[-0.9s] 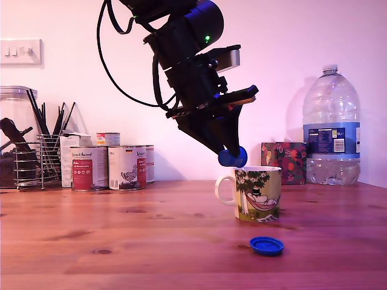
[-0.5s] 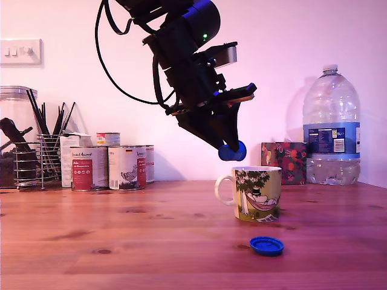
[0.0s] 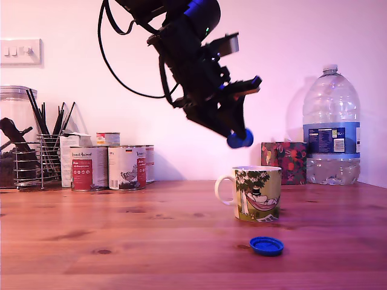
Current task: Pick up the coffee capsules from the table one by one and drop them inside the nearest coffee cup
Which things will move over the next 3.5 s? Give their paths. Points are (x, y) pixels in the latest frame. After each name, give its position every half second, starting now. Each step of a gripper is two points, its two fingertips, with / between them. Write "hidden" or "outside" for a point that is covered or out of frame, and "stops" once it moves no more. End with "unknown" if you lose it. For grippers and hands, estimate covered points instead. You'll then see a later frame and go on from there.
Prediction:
blue coffee capsule: (241, 138) (250, 134) (256, 150) (258, 158) hidden hidden hidden hidden
gripper: (233, 140)/(244, 139) (241, 135)/(252, 134) (249, 147)/(260, 146) (251, 157)/(263, 156) (246, 154)/(274, 152) (252, 149)/(257, 149) (230, 103)/(230, 103) (161, 102)/(161, 102)

